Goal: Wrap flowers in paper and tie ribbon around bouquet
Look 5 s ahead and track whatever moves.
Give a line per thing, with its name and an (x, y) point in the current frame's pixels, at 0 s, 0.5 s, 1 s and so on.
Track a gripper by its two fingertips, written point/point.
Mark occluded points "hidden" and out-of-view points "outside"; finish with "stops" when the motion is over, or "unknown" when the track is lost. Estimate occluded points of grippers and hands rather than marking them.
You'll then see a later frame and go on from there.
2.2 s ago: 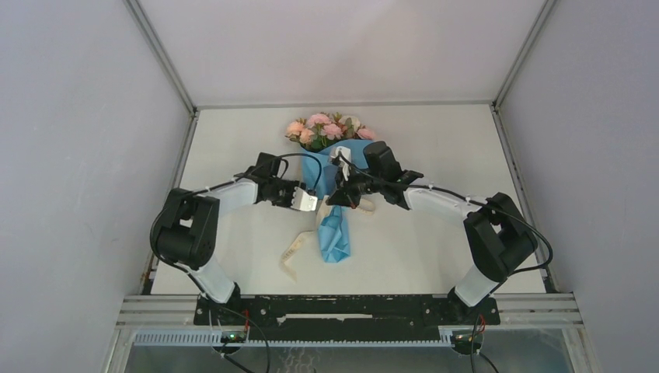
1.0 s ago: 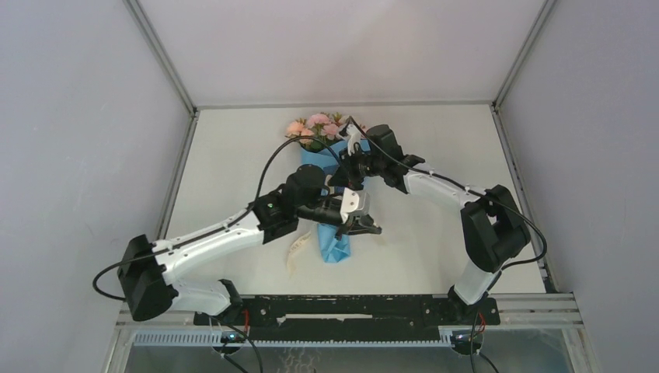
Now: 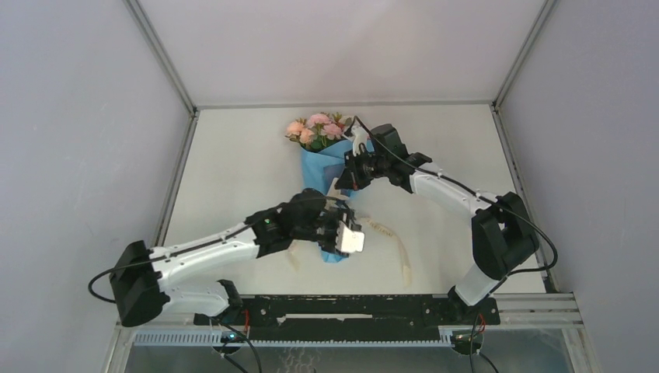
robot's left gripper: (355, 220)/(353, 241) (320, 195)/(334, 211) (324, 184)/(336, 195) (332, 191)/(332, 191) (329, 192)/(329, 192) (329, 193)/(329, 193) (328, 192)/(328, 192) (331, 197)/(331, 197) stops
robot's right gripper: (335, 187)/(335, 187) (329, 186)/(329, 186) (326, 188)/(326, 188) (336, 186)/(341, 184) (341, 201)/(349, 198) (345, 195)/(345, 195) (342, 206)/(342, 206) (345, 210)/(350, 206) (353, 201)/(354, 201) (334, 211)/(334, 210) (327, 209)/(329, 208)

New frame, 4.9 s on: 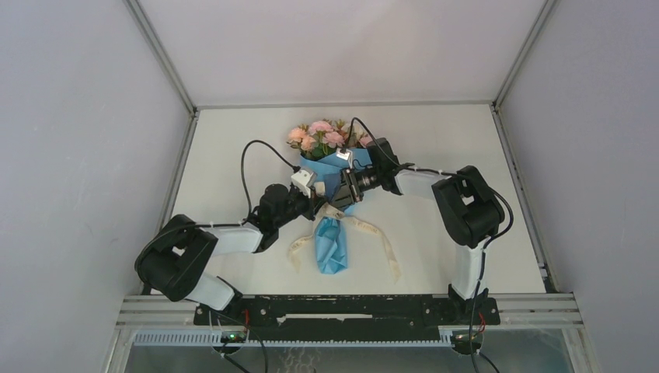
robot's left gripper: (327, 197)/(327, 197) (327, 198)/(327, 198) (327, 198)/(327, 198) (324, 196)/(324, 196) (320, 195)/(320, 195) (307, 200)/(307, 200) (293, 207)/(293, 207) (291, 208)/(291, 208) (290, 211)/(290, 211) (289, 216)/(292, 216) (270, 212)/(293, 209)
robot's right gripper: (328, 209)/(330, 208) (326, 215)/(329, 213) (336, 210)/(336, 210) (344, 200)/(344, 200) (350, 197)/(350, 197) (364, 202)/(364, 202) (378, 214)/(378, 214) (386, 216)/(386, 216) (389, 214)/(389, 214) (390, 216)/(391, 216) (395, 190)/(419, 194)

